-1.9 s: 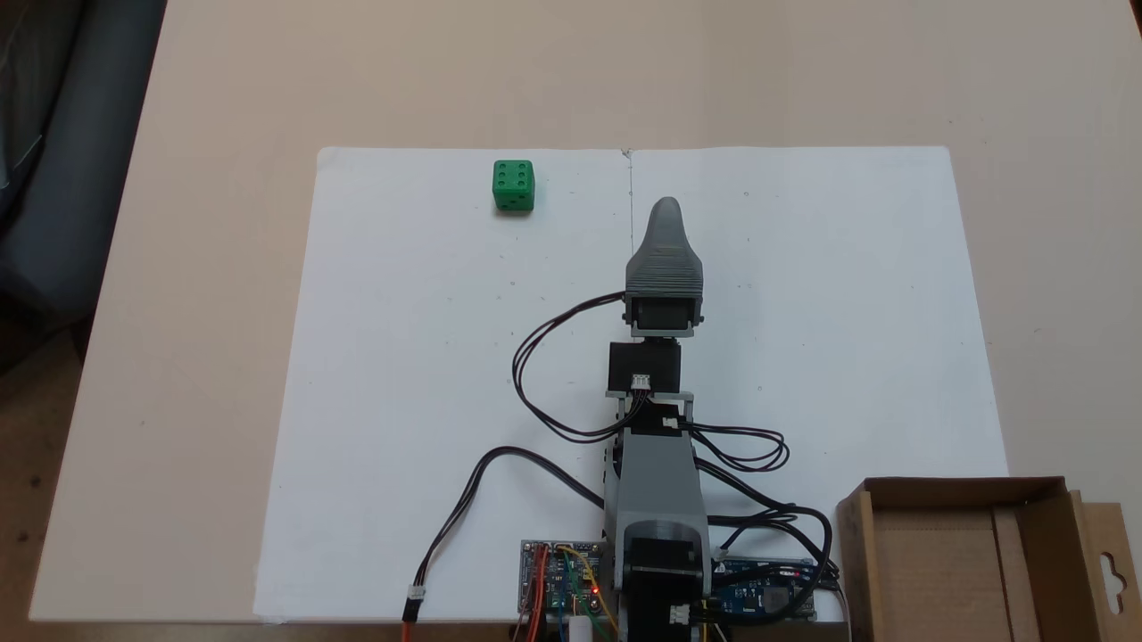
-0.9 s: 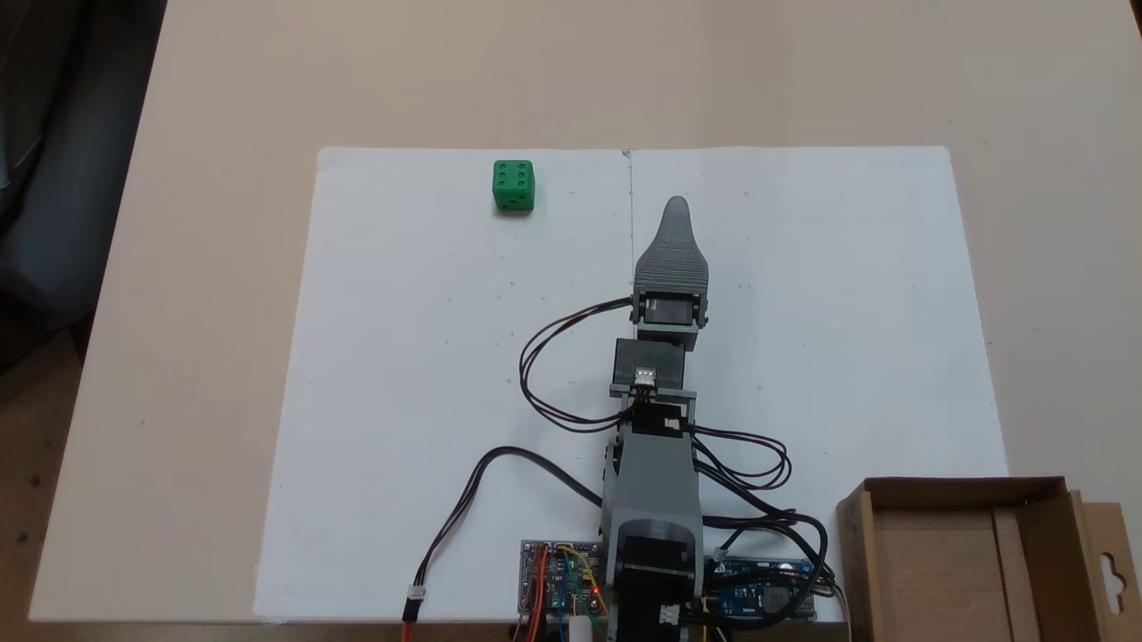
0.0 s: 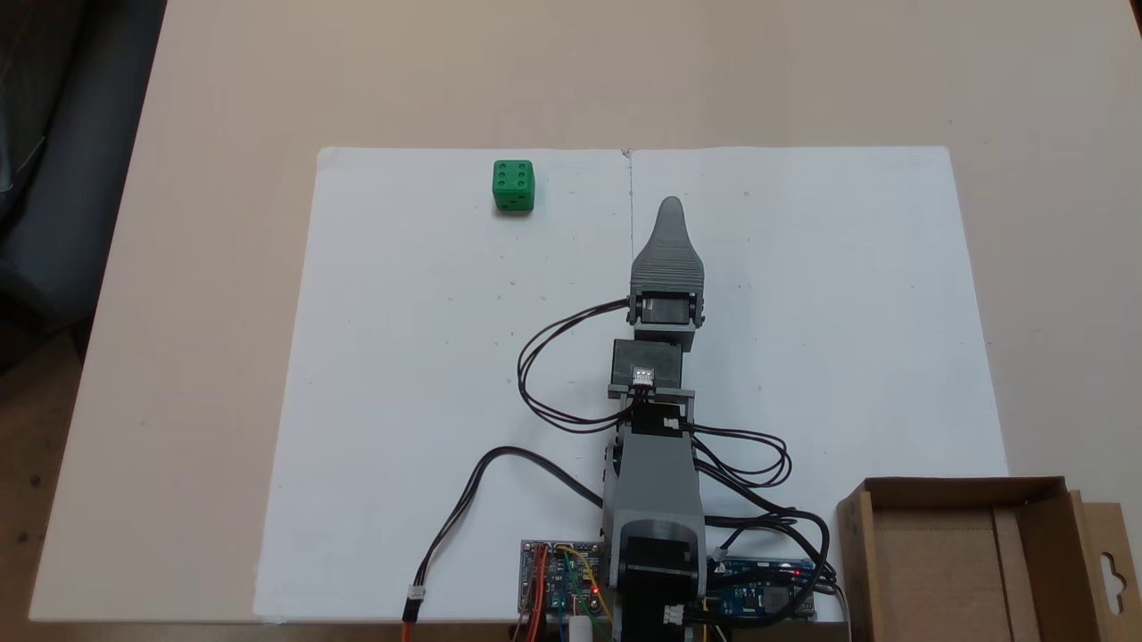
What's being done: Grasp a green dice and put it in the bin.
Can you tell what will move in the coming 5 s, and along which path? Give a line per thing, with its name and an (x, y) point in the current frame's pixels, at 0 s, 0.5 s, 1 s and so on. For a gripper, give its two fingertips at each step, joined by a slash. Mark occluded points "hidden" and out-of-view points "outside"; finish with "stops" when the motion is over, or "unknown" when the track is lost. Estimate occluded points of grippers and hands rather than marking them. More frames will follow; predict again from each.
gripper: (672, 198)/(668, 207) (685, 77)/(679, 118) outside/(691, 21) (662, 25)/(659, 99) (650, 71)/(650, 141) (629, 51)/(623, 123) (566, 41)/(560, 111) (504, 62)/(503, 128) (489, 16)/(481, 84) (491, 39)/(479, 101) (492, 50)/(480, 110)

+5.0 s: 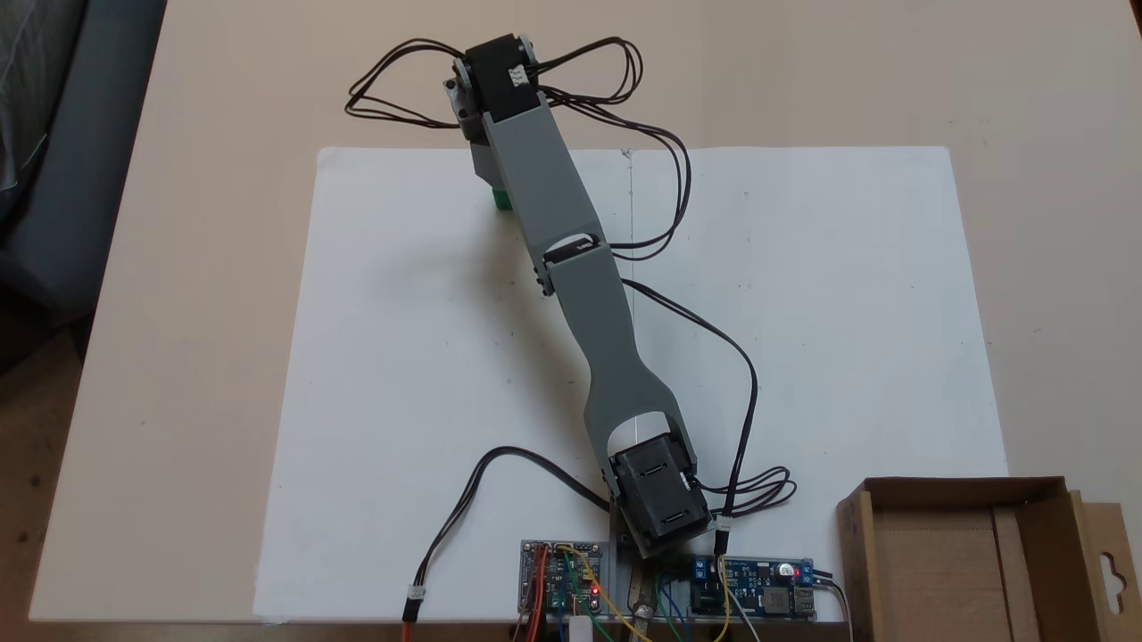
gripper: (492, 50)/(480, 110) (493, 54)/(481, 114) (497, 84)/(486, 140) (491, 104)/(481, 158) (494, 110)/(485, 162) (499, 127)/(490, 177) (495, 152)/(490, 178) (530, 168)/(523, 193) (604, 82)/(592, 112) (686, 97)/(672, 128) (951, 177)/(921, 204)

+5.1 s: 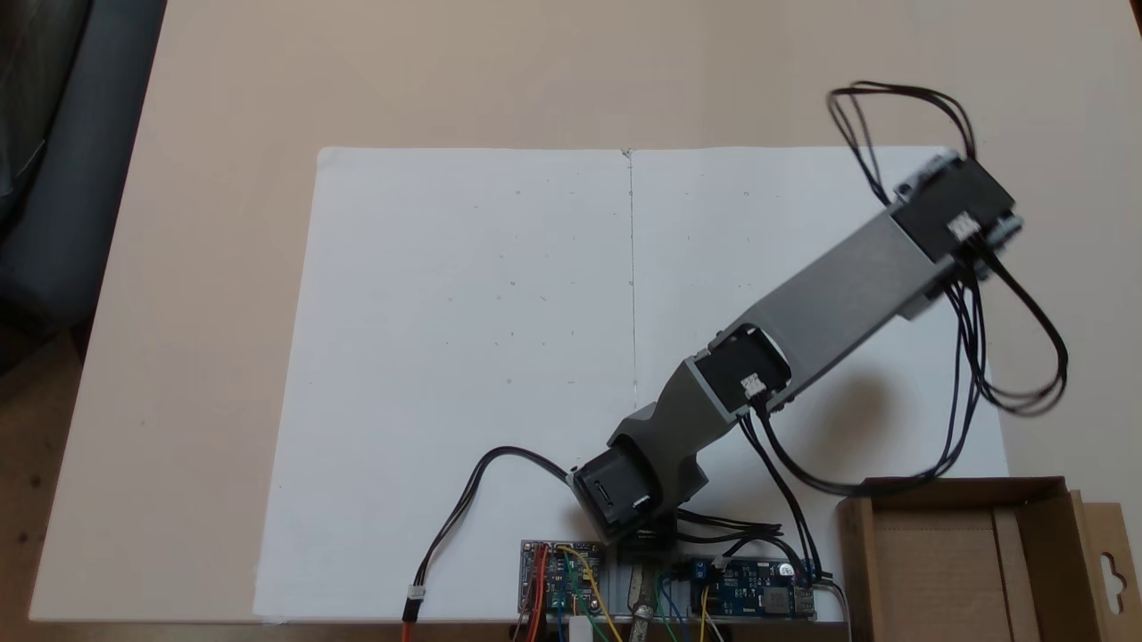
gripper: (1010, 212)/(976, 237) outside/(1096, 463) (1139, 552)/(1093, 561) (1124, 570)/(1072, 580) outside/(1063, 588) (1118, 326)/(1043, 372) (908, 99)/(865, 165) (793, 3)/(773, 75) (675, 0)/(674, 69) (648, 104)/(650, 155) (642, 196)/(644, 236)

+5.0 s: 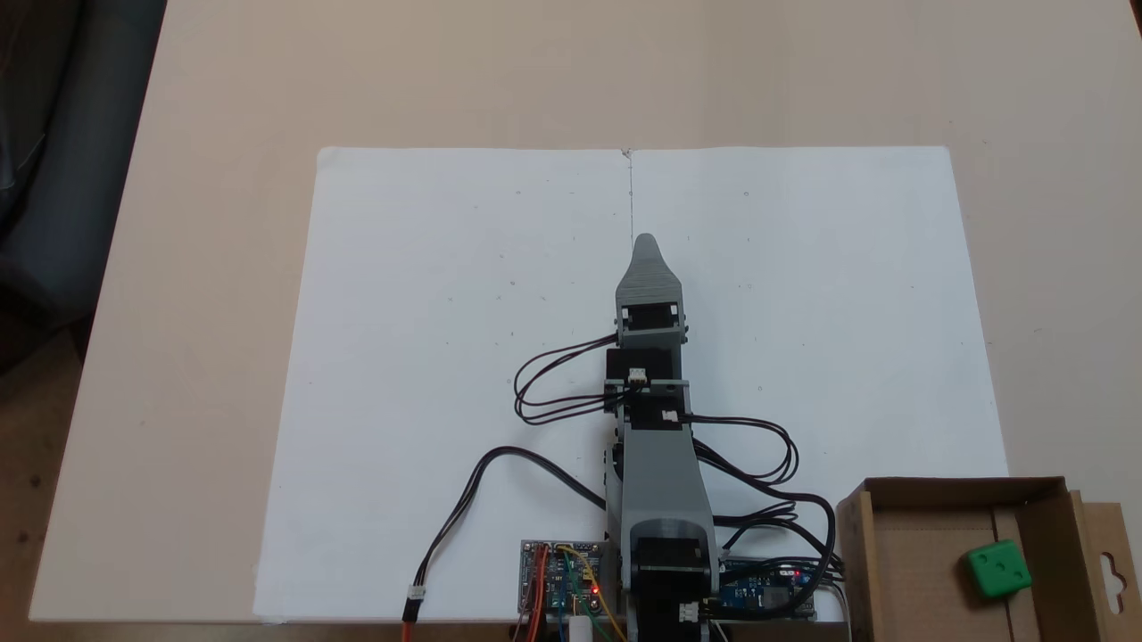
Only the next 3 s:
gripper: (642, 196)/(644, 236) (643, 195)/(645, 213) (652, 210)/(654, 205) (649, 211)/(651, 205) (649, 211)/(651, 205) (649, 211)/(651, 206) (642, 211)/(641, 206)

